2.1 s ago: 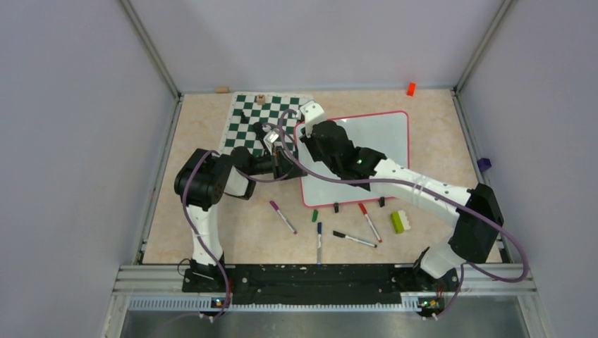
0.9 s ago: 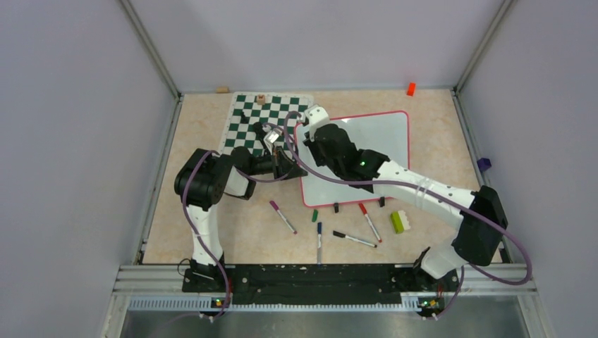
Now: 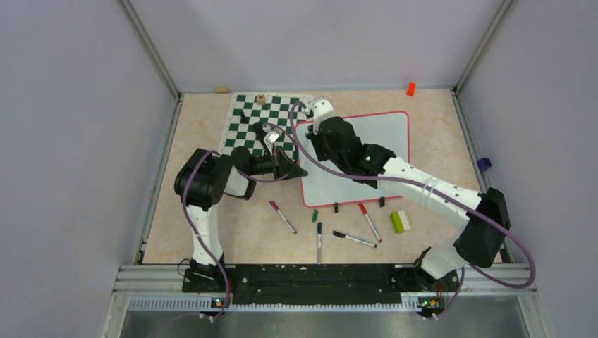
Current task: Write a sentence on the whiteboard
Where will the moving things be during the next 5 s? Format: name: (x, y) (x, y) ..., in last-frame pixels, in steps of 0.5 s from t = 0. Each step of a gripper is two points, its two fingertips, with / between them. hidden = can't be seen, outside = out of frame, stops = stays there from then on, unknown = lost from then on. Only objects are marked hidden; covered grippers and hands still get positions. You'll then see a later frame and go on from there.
green marker: (311, 134) (309, 134) (307, 133) (310, 132) (311, 132) (310, 134) (308, 136) (310, 137) (318, 140) (325, 142) (329, 144)
robot's right gripper: (315, 141)/(317, 140) (315, 139)/(317, 138) (313, 137)/(315, 136) (318, 135)/(320, 134) (314, 135)/(316, 134) (315, 139)/(316, 138) (315, 142)/(317, 141) (318, 140)/(320, 139) (320, 141)/(322, 140) (330, 148)/(331, 147) (333, 148)/(335, 147)

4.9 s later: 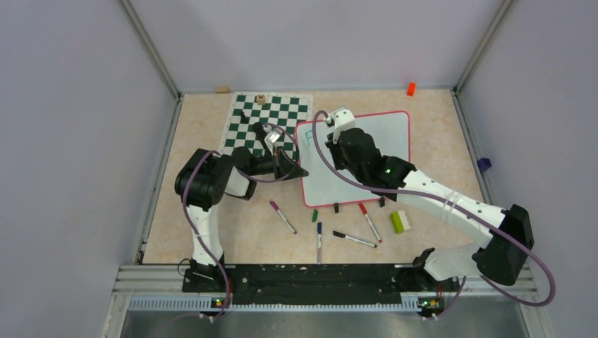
green marker: (330, 144) (326, 142) (323, 138) (321, 136) (318, 136) (317, 138) (318, 139) (317, 135) stops

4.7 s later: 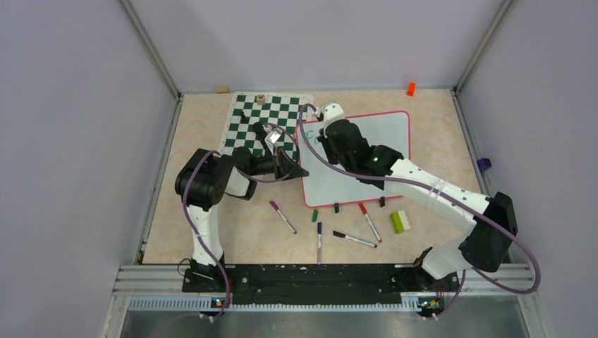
green marker: (320, 138) (322, 134) (321, 130) (320, 129) (321, 128) (324, 129) (326, 130) (325, 133) (327, 137) (331, 138) (333, 134)
robot's right gripper: (329, 145)/(331, 144) (329, 139)/(331, 138) (328, 134)/(330, 133) (327, 133)/(329, 132) (327, 133)/(329, 132) (330, 129)/(332, 128) (331, 135)/(332, 134) (329, 137)/(331, 137) (332, 143)/(334, 142) (335, 146)/(337, 146) (336, 138)/(338, 137)

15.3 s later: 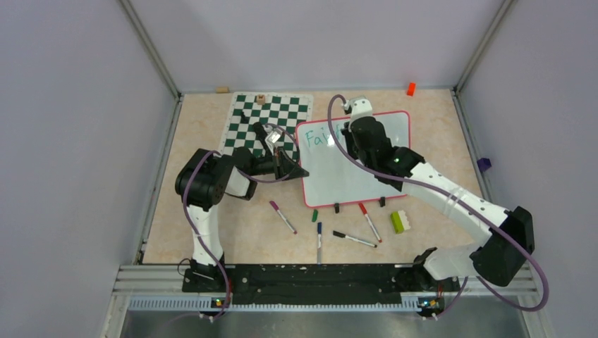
green marker: (345, 132) (356, 134) (369, 144) (376, 148) (376, 152) (376, 155) (375, 161) (373, 169) (375, 156) (377, 140) (373, 138)
robot's left gripper: (309, 172)/(309, 172) (309, 172)/(309, 173) (308, 170)/(308, 178) (289, 162)/(296, 172) (257, 168)/(265, 172) (210, 183)/(234, 172) (239, 184)/(261, 181) (257, 177)/(276, 179) (281, 168)/(295, 173) (301, 162)/(309, 170) (312, 166)/(313, 167)
robot's right gripper: (350, 140)/(352, 139) (352, 140)/(354, 139) (370, 144)/(372, 144) (376, 144)/(378, 144) (376, 142)/(378, 141) (372, 150)/(374, 150) (376, 163)/(378, 162) (375, 171)/(377, 171) (369, 154)/(371, 154) (377, 138)/(379, 138) (372, 136)/(374, 136)

